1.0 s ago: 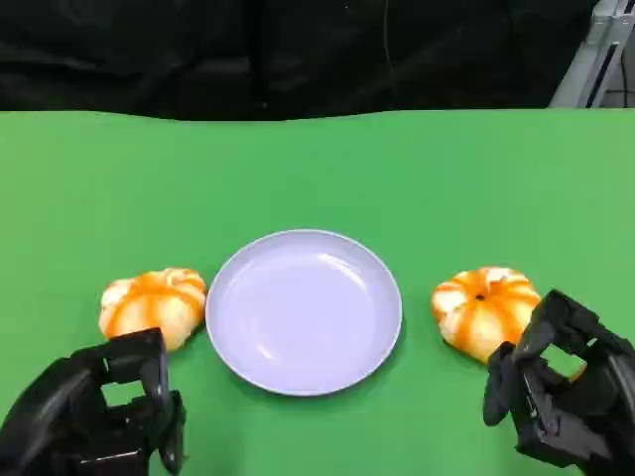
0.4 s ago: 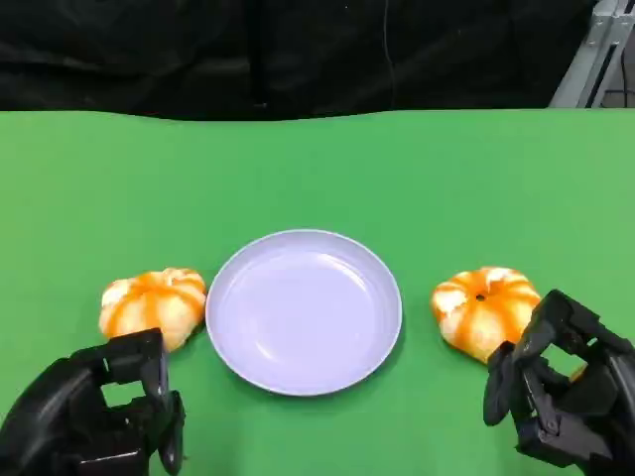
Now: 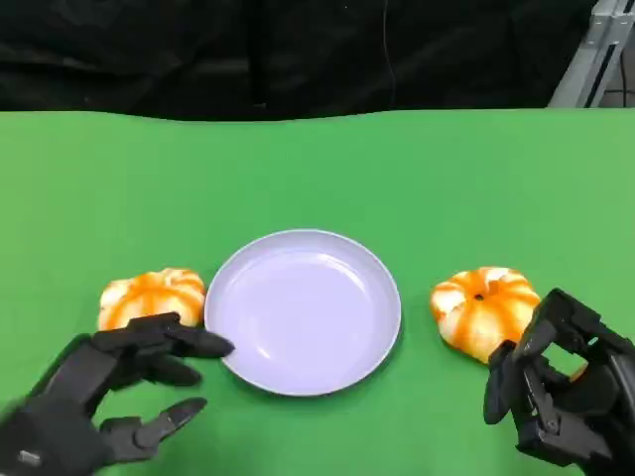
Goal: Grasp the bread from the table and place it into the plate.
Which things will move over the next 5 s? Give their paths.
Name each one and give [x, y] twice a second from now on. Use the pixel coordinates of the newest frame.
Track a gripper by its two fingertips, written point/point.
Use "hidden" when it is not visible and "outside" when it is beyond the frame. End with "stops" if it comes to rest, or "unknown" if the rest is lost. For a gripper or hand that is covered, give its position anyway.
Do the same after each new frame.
orange striped ring bread: [153, 308] [153, 308] [153, 308] [153, 308] [153, 308] [156, 308] [157, 304] [177, 289] [230, 268] [277, 255] [293, 269]
left gripper: [204, 402]/[232, 348] [159, 375]/[167, 256] [162, 344]/[154, 255] [167, 345]/[156, 268] [172, 345]/[159, 279] [178, 346]/[165, 280] [178, 337]/[164, 277] [194, 322]/[180, 264] [241, 311]/[231, 244] [281, 306]/[278, 234] [291, 320]/[302, 256]
right gripper: [506, 346]/[491, 420] [507, 344]/[492, 418] [501, 343]/[486, 417] [499, 342]/[484, 416] [498, 341]/[482, 416] [498, 341]/[482, 416] [499, 341]/[483, 416] [500, 342]/[484, 416] [499, 343]/[484, 417] [498, 344]/[482, 418] [494, 344]/[478, 418]

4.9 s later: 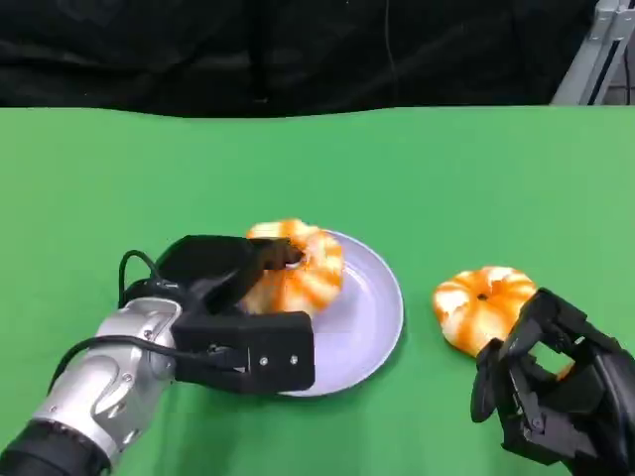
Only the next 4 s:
orange striped ring bread: [293, 269] [294, 270] [297, 270] [304, 266] [362, 309] stops
left gripper: [290, 319]/[302, 256] [295, 325]/[303, 254] [298, 323]/[306, 254] [296, 295]/[312, 259] [309, 301]/[314, 276] [311, 257]/[333, 219] [249, 328]/[247, 277] [156, 384]/[142, 410] [156, 394]/[142, 421]

